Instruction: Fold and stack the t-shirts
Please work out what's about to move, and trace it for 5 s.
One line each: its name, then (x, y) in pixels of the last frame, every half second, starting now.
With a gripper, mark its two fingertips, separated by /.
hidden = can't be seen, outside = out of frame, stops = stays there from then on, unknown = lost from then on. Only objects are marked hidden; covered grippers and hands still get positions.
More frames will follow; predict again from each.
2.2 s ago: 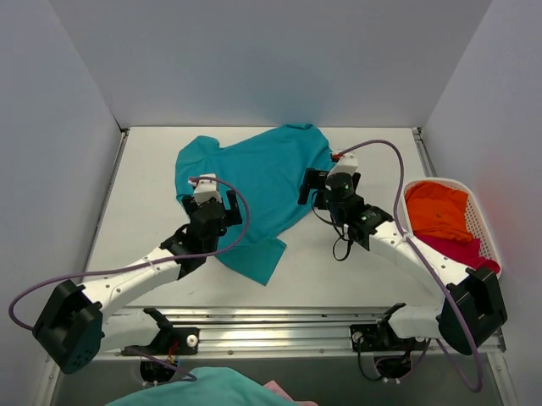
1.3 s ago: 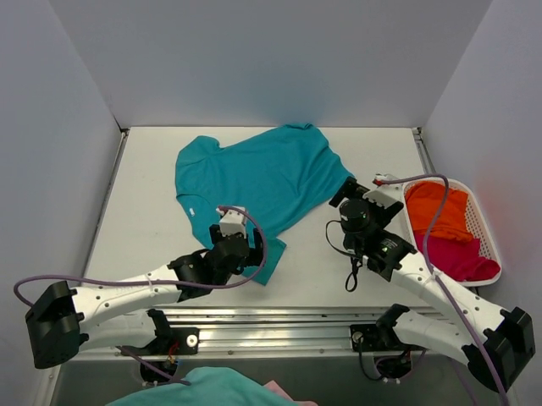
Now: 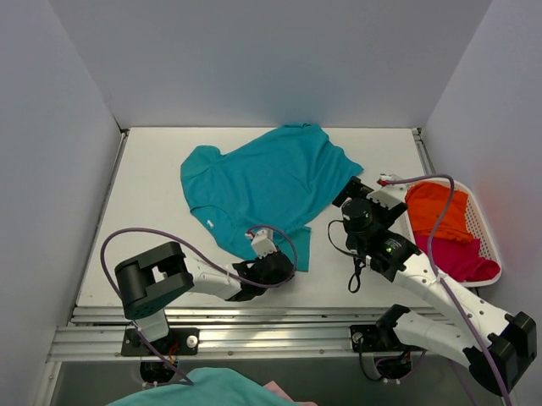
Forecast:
teal t-shirt: (266, 192) (265, 191) (256, 191) (254, 192) (253, 191) (252, 190) (247, 194) (247, 194) (272, 195) (300, 200) (309, 210)
robot's left gripper: (292, 267)/(293, 267) (260, 259)/(260, 259) (206, 271)/(230, 258) (218, 285)/(241, 274) (240, 271)/(244, 269) (219, 252)/(219, 252) (198, 256)/(198, 256) (197, 256)/(197, 256) (193, 235)/(193, 235) (146, 168)/(146, 168) (115, 116)/(115, 116)
robot's right gripper: (347, 188)/(379, 204) (345, 189)/(376, 205) (338, 191)/(369, 205) (336, 192)/(368, 205) (337, 191)/(368, 205) (347, 189)/(375, 204) (337, 205)/(360, 219) (336, 208)/(337, 209) (343, 167)/(344, 167) (455, 156)/(456, 156) (417, 61)/(419, 62)

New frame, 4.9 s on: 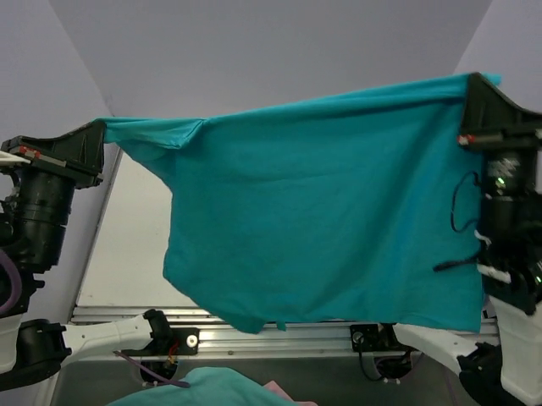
teal t-shirt: (318, 207) (272, 222) (279, 217) stops
robot's left gripper: (107, 120)/(107, 120) (186, 126)/(186, 126) (186, 134)/(206, 125) (190, 129)/(200, 124) (234, 162)/(234, 162) (238, 163)/(238, 163) (243, 168)/(243, 168) (234, 144)/(242, 142) (194, 117)/(215, 108) (218, 153)/(218, 153) (222, 156)/(222, 156)
robot's right gripper: (467, 71)/(468, 72) (354, 146)/(356, 147) (342, 133)/(362, 150) (353, 132)/(355, 133) (346, 157)/(347, 158) (346, 157)/(347, 158) (349, 159)/(350, 159) (351, 160)/(352, 161) (342, 153)/(361, 168) (352, 159)/(354, 161) (353, 159)/(354, 159)

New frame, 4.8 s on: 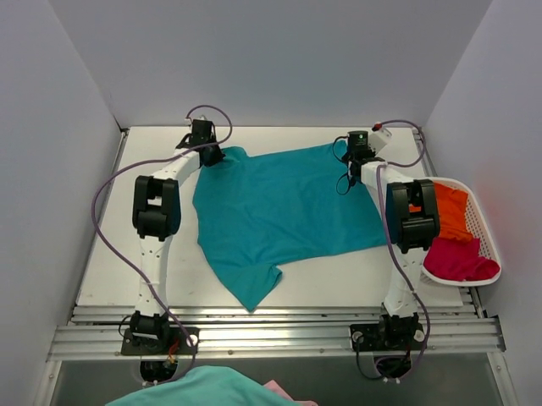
teal t-shirt: (279, 215) (277, 213) (271, 205) (268, 200) (268, 200) (268, 200) (268, 200) (268, 200) (264, 201) (259, 204) (255, 206)
robot's left gripper: (221, 160)/(221, 160) (223, 152)/(223, 152) (216, 133)/(230, 122) (179, 89)/(198, 77) (227, 187)/(251, 190) (216, 253)/(241, 242) (216, 294)/(237, 283) (225, 286)/(244, 274) (221, 271)/(221, 271) (191, 258)/(191, 258) (194, 259)/(194, 259)
robot's right gripper: (353, 159)/(354, 160) (354, 158)/(355, 158) (349, 153)/(359, 162) (336, 143)/(358, 158) (337, 134)/(364, 152) (358, 191)/(389, 210) (347, 207)/(377, 222) (350, 201)/(380, 218) (352, 204)/(380, 220) (329, 239)/(354, 254) (329, 258)/(353, 273)

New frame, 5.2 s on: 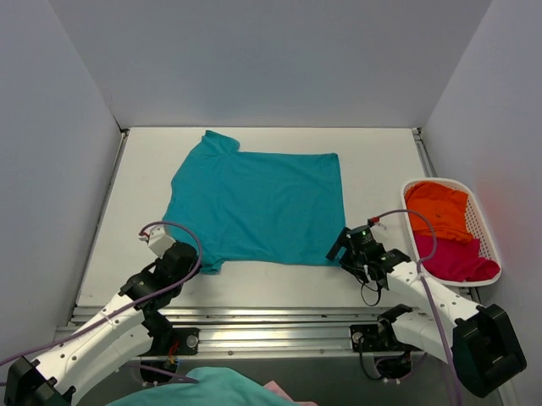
teal t-shirt: (255, 206) (256, 207) (258, 204) (260, 195) stops
robot's left gripper: (196, 259)/(196, 259) (196, 258)/(196, 258) (195, 244)/(195, 244) (202, 217)/(202, 217) (195, 195)/(214, 181) (170, 150)/(190, 135) (186, 156)/(202, 144) (190, 144)/(203, 132) (203, 140)/(217, 128) (215, 140)/(215, 140) (213, 141)/(213, 141)
robot's right gripper: (328, 256)/(351, 271) (339, 261)/(340, 262) (343, 240)/(344, 240) (342, 213)/(344, 214) (327, 172)/(350, 186) (340, 139)/(365, 156) (336, 151)/(358, 165) (341, 141)/(361, 157) (343, 137)/(363, 153) (343, 138)/(362, 153) (340, 143)/(358, 157)

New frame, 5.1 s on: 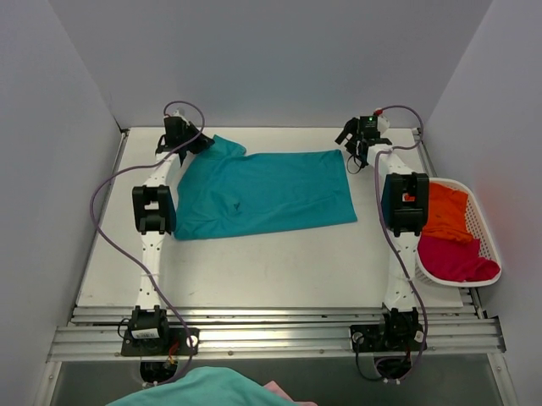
teal t-shirt: (260, 191) (260, 191) (261, 190) (262, 188) (261, 188) (263, 191) (271, 204) stops
robot's left gripper: (213, 141)/(213, 141) (213, 143)/(213, 143) (213, 143)/(213, 143) (209, 134)/(209, 134) (205, 129)/(205, 129) (201, 138)/(201, 138) (195, 198)/(217, 191) (178, 193)/(202, 181) (208, 193)/(226, 184) (216, 190)/(230, 183) (212, 166)/(229, 166)
robot's right gripper: (340, 142)/(358, 156) (326, 145)/(342, 156) (331, 153)/(332, 153) (331, 145)/(332, 146) (327, 149)/(328, 150) (330, 150)/(331, 151) (331, 180)/(354, 192) (337, 164)/(360, 180) (329, 158)/(352, 173) (326, 161)/(348, 176) (328, 164)/(350, 178)

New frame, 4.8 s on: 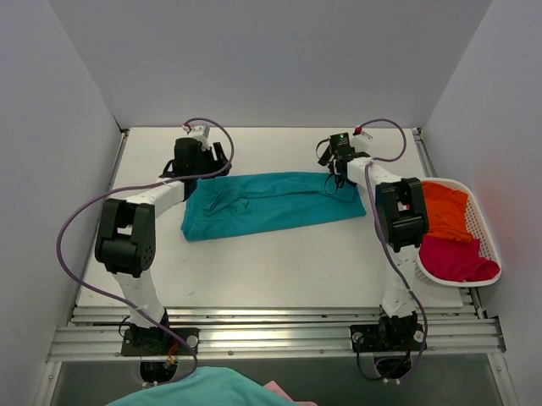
robot's left gripper: (213, 167)/(230, 165) (213, 178)/(228, 179) (218, 184)/(232, 185) (217, 192)/(230, 193) (224, 193)/(224, 193) (228, 196)/(228, 196) (217, 220)/(241, 228) (206, 222)/(233, 223) (194, 216)/(220, 211) stops
robot's right gripper: (327, 164)/(350, 178) (330, 163)/(352, 177) (339, 164)/(360, 179) (340, 163)/(361, 178) (341, 161)/(362, 177) (341, 163)/(362, 179) (342, 167)/(363, 183) (340, 160)/(362, 177) (336, 183)/(356, 197) (345, 187)/(352, 192) (342, 187)/(359, 199)

